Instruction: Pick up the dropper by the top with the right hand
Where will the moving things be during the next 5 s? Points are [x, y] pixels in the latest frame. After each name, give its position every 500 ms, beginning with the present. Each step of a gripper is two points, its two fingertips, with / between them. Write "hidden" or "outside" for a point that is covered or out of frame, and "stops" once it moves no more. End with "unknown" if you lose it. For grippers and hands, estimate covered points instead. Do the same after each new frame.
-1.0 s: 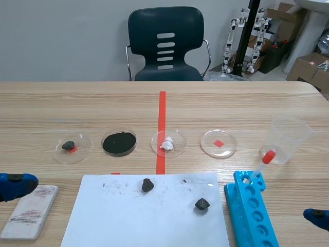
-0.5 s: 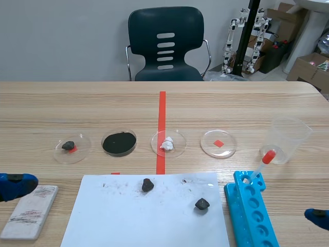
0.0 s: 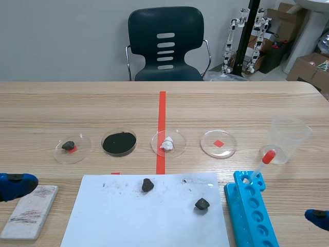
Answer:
robot's right gripper: outside/[314, 218] outside/[310, 201] [254, 204]/[316, 175] [258, 189]/[315, 169] [241, 170]/[294, 151] [236, 169]/[289, 150] [235, 181]/[287, 162] [241, 175]/[283, 160] [245, 172]/[284, 158] [245, 165]/[284, 151] [246, 164]/[282, 152]

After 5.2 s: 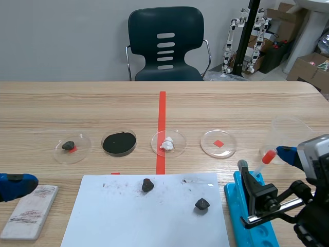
clear plastic dropper with red band: [260, 168] [260, 168] [259, 169] [258, 170] [261, 163] [265, 155] [268, 146] [270, 139] [271, 147] stops
robot's right gripper: [247, 165]/[282, 152] [253, 165]/[275, 158] [261, 163]/[267, 160] [264, 162]/[265, 161] [269, 158]/[270, 158] [276, 148]/[277, 147] [280, 128]/[282, 128] [281, 122]/[283, 122] [281, 128]/[283, 127] stops

